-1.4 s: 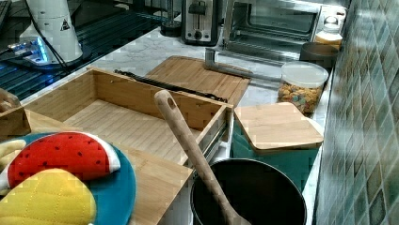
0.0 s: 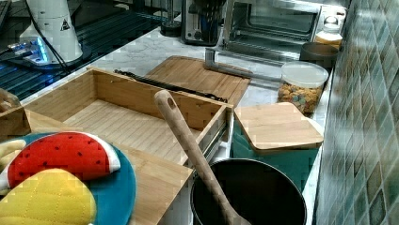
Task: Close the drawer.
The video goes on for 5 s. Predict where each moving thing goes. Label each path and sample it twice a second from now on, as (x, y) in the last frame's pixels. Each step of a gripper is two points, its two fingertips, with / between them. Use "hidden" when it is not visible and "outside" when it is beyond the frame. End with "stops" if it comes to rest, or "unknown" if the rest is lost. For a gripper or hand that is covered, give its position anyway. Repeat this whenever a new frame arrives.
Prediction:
wooden drawer with black handle: (137, 117) (137, 117) (137, 117) (134, 120) (128, 124) (122, 129) (114, 136) (104, 146) (94, 155) stops
wooden cabinet: (94, 177) (94, 177) (94, 177) (94, 177) (94, 177) (94, 177) (93, 178) (90, 181) (88, 183) stops
blue plate with plush food: (59, 183) (59, 183) (59, 183) (59, 183) (59, 183) (59, 183) (58, 184) (56, 187) (53, 190) stops
black robot gripper: (205, 41)/(209, 42) (188, 64)/(191, 65) (182, 80)/(185, 81) (182, 88)/(185, 90) (174, 97)/(178, 98) (166, 105)/(170, 107) (155, 117)/(159, 119) (139, 134)/(144, 136) (124, 151)/(130, 154) stops

